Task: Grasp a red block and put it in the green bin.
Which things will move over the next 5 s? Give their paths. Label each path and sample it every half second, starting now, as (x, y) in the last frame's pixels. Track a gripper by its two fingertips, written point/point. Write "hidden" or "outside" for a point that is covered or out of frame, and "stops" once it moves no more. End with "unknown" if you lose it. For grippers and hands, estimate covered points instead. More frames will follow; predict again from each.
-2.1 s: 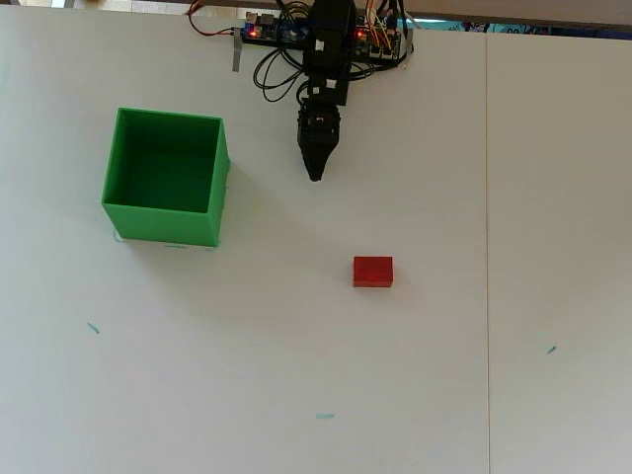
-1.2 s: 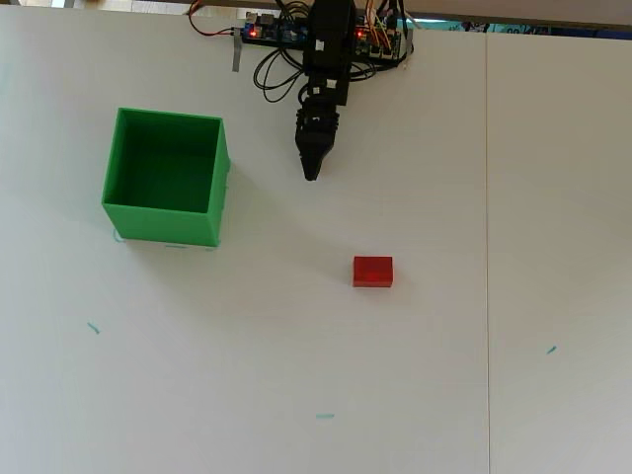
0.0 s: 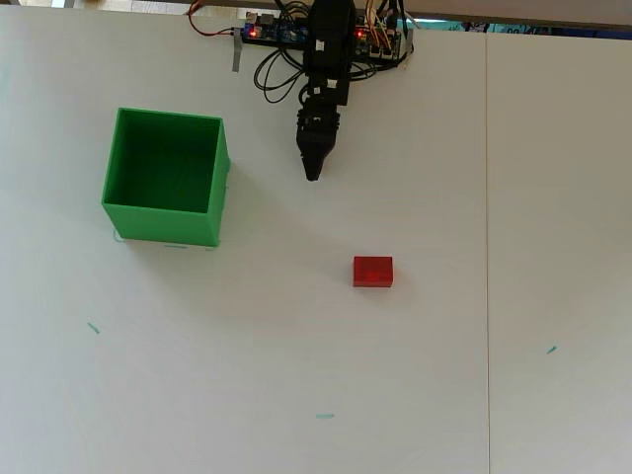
black gripper: (312, 180)/(314, 178) (322, 181)/(324, 179) (346, 197)/(346, 192) (362, 248)/(362, 239) (374, 259)/(373, 249) (367, 259)/(368, 248) (353, 269)/(358, 254) (354, 278)/(359, 258) (366, 284)/(370, 261) (377, 291)/(376, 264) (377, 293)/(376, 265)

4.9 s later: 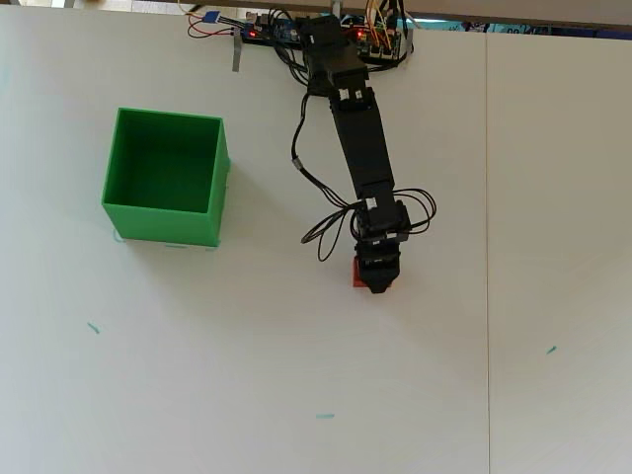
red block: (373, 272) (373, 272) (364, 270) (275, 238) (176, 185) (149, 152) (148, 188) (163, 176) stops
black gripper: (378, 292)/(376, 265) (374, 293)/(374, 267) (363, 288)/(365, 264) (264, 252)/(279, 230) (163, 195)/(186, 179) (137, 154)/(162, 139) (140, 148)/(172, 130) (165, 152)/(192, 134) (256, 132)/(275, 124) (278, 150)/(294, 143) (297, 178)/(313, 167)

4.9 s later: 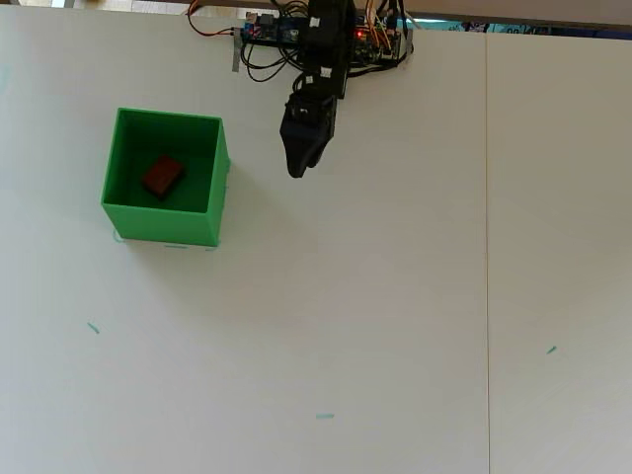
black gripper: (295, 177)/(311, 166) (305, 184)/(319, 174) (315, 182)/(327, 173) (306, 180)/(321, 172) (304, 180)/(319, 172) (304, 180)/(319, 172) (307, 180)/(318, 174) (311, 181)/(316, 177) stops

